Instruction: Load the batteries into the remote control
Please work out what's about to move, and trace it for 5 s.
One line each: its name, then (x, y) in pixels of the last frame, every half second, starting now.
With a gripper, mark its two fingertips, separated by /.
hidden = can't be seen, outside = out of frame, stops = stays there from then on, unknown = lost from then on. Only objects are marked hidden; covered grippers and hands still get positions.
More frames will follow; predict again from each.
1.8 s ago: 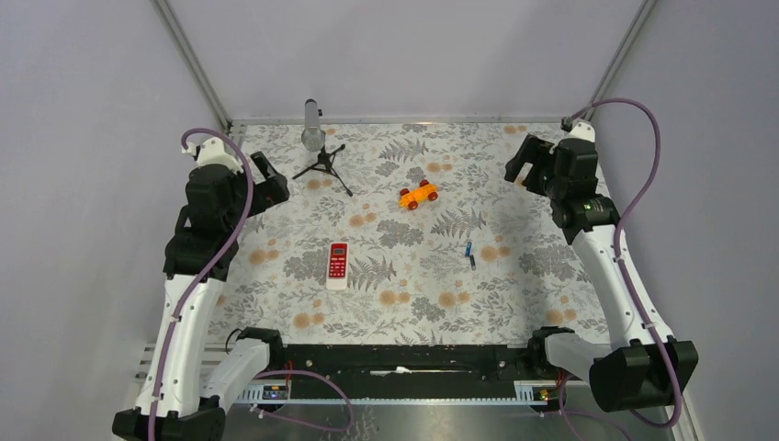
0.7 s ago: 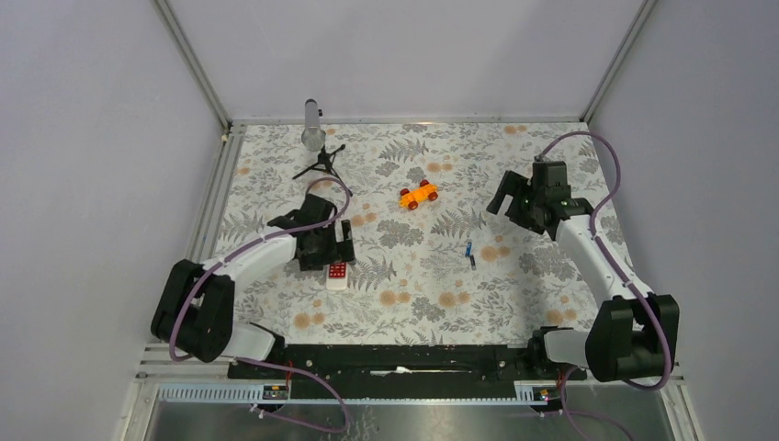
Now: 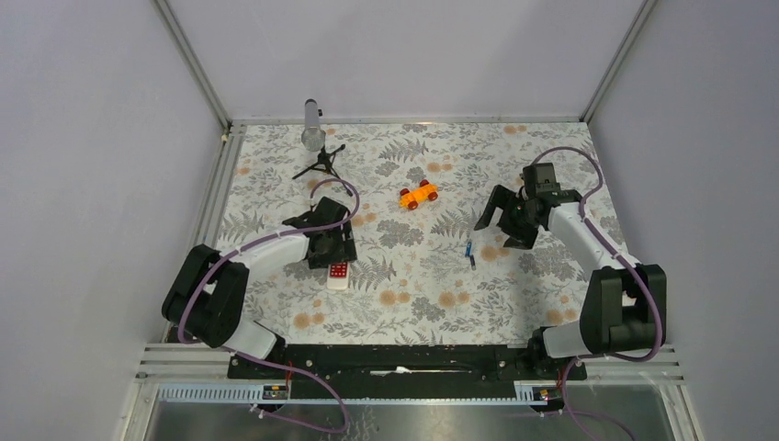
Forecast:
red and white remote control: (337, 266) (342, 266) (360, 257) (371, 250) (371, 244) (365, 239) (359, 238) (351, 252) (348, 230) (347, 215) (349, 213)
white battery cover: hidden hidden hidden hidden hidden hidden hidden (364, 266) (363, 243) (364, 228) (366, 225)
robot's left gripper: (327, 264)/(352, 259) (335, 264)/(354, 259) (363, 258)/(378, 246) (372, 251)/(384, 237) (363, 256)/(385, 231) (363, 248)/(377, 232) (364, 245)/(369, 239) (347, 244)/(350, 240) (342, 217)/(344, 214) (340, 206)/(341, 203) (342, 206)/(342, 202)
robot's right gripper: (476, 228)/(504, 243) (451, 238)/(474, 249) (393, 260)/(414, 261) (376, 259)/(390, 259) (382, 260)/(386, 259) (382, 259)/(386, 255) (372, 267)/(390, 248) (383, 237)/(410, 224) (357, 234)/(374, 243) (359, 224)/(365, 234) (362, 219)/(365, 226)

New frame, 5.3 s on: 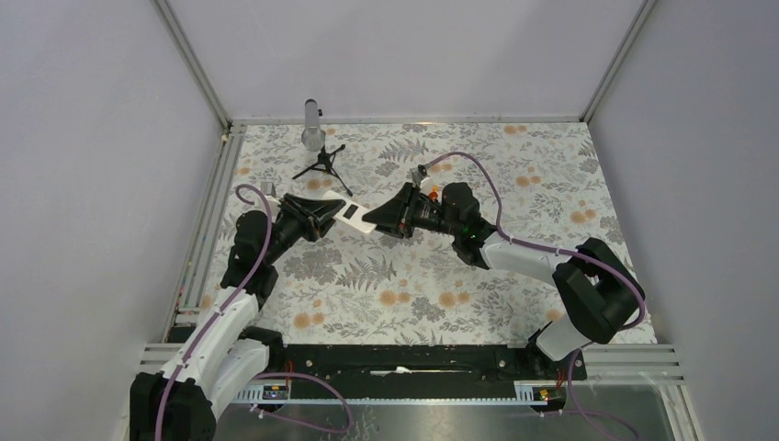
red and white remote control: (349, 212) (352, 205) (348, 204) (345, 205) (342, 206) (342, 211) (341, 217) (338, 228) (337, 231) (354, 231) (361, 232)
white battery cover: (366, 224) (368, 218) (365, 217) (362, 218) (359, 219) (359, 226) (360, 235) (370, 250) (370, 250) (370, 250) hidden
robot's left gripper: (342, 204)/(342, 200) (346, 196)/(347, 191) (340, 197)/(341, 193) (336, 197)/(338, 193) (336, 197)/(338, 193) (336, 202)/(338, 199) (332, 206)/(335, 203) (330, 216)/(335, 214) (335, 220)/(339, 218) (353, 219)/(356, 220) (362, 221)/(364, 222)
robot's right gripper: (364, 217)/(365, 221) (365, 214)/(366, 217) (360, 211)/(365, 222) (361, 219)/(365, 228) (357, 213)/(362, 226) (359, 222)/(361, 228) (360, 229)/(362, 234) (370, 235)/(370, 235) (397, 237)/(411, 241) (468, 245)/(487, 249) (454, 239)/(474, 242)

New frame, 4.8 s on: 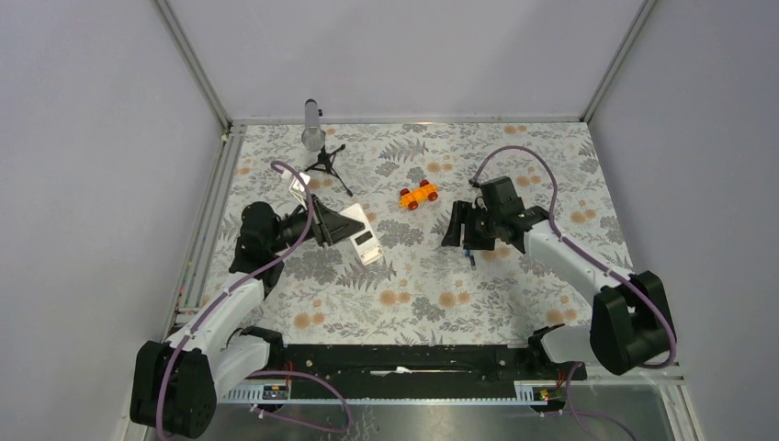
red and white remote control: (362, 234) (359, 224) (356, 213) (353, 203) (350, 206) (345, 214) stops
blue battery: (469, 249) (469, 249) (469, 249) (469, 249) (469, 249) (469, 249) hidden hidden (466, 250) (464, 249) (444, 215)
robot's left gripper: (361, 222)/(363, 223) (362, 218)/(364, 219) (356, 195)/(355, 194) (356, 194)/(354, 193) (358, 199)/(358, 199) (348, 206)/(349, 206) stops
robot's right gripper: (443, 243)/(464, 246) (433, 246)/(451, 249) (374, 223)/(379, 221) (369, 222)/(370, 221) (371, 221)/(380, 219) (447, 228)/(467, 233) (461, 259)/(476, 262) (461, 245)/(472, 247) (465, 247)/(469, 247) (466, 246)/(466, 246) (444, 208)/(444, 208)

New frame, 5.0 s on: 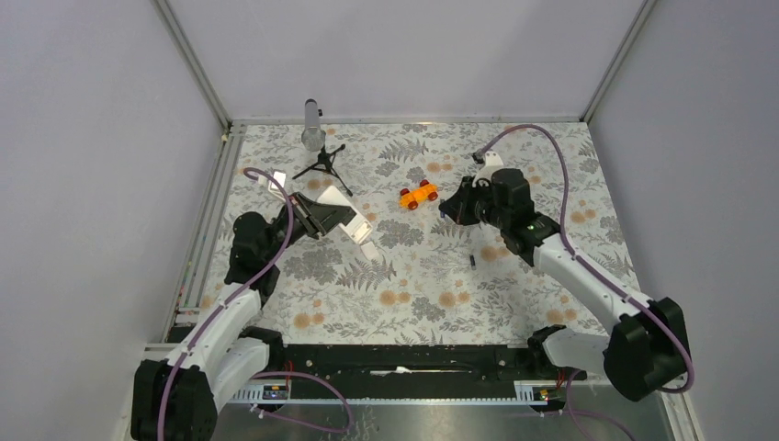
blue battery: (442, 212) (424, 210) (413, 209) (403, 208) (395, 212) (388, 223) (380, 228) (373, 229) (370, 230) stops
robot's left gripper: (348, 207)/(350, 207) (359, 201)/(360, 201) (361, 196)/(362, 196) (351, 186)/(352, 185) (352, 198)/(353, 195) (354, 198)/(355, 195) (355, 202)/(356, 200) (355, 202)/(356, 200) (354, 200)/(356, 199) (354, 206)/(356, 204) (354, 209)/(356, 207)
robot's right gripper: (442, 206)/(442, 206) (422, 202)/(422, 202) (403, 223)/(403, 223) (396, 190)/(396, 190) (394, 211)/(395, 212) (385, 224)/(385, 224) (378, 220)/(378, 220) (373, 224)/(374, 224) (371, 226)/(371, 226) stops

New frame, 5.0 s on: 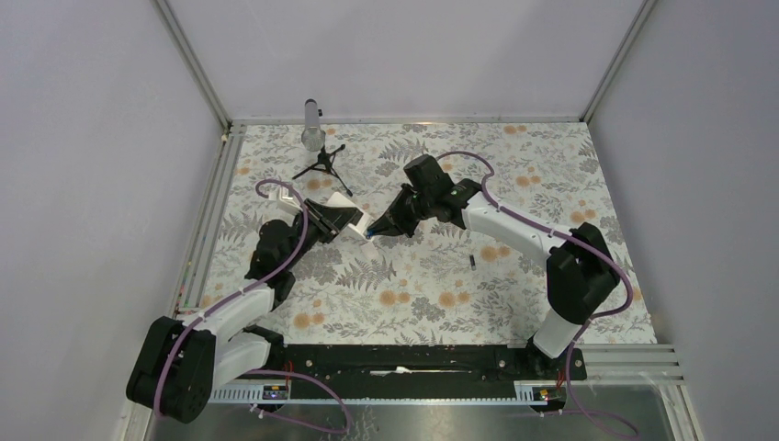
robot's right gripper: (371, 231)/(371, 231) (369, 234)/(370, 234) (369, 234)/(370, 234) (369, 234)/(371, 236) (368, 231)/(373, 235) (363, 223)/(379, 237) (365, 223)/(392, 234) (364, 235)/(383, 235) (362, 242)/(380, 239) stops

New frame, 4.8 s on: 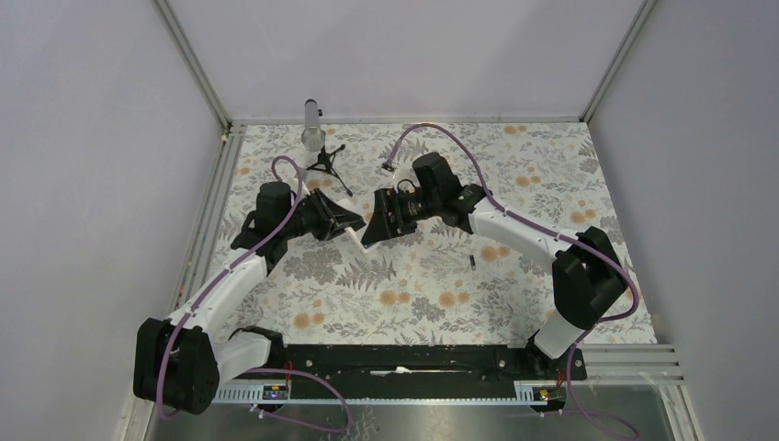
robot's right gripper: (362, 242)/(377, 238) (363, 245)/(374, 242) (361, 245)/(370, 242) (359, 241)/(367, 239) (354, 246)/(364, 243) (352, 244)/(360, 243) (356, 243)/(360, 245) (360, 243)/(361, 244) (362, 233)/(367, 235) (368, 241)/(373, 241) (380, 234)/(392, 235)

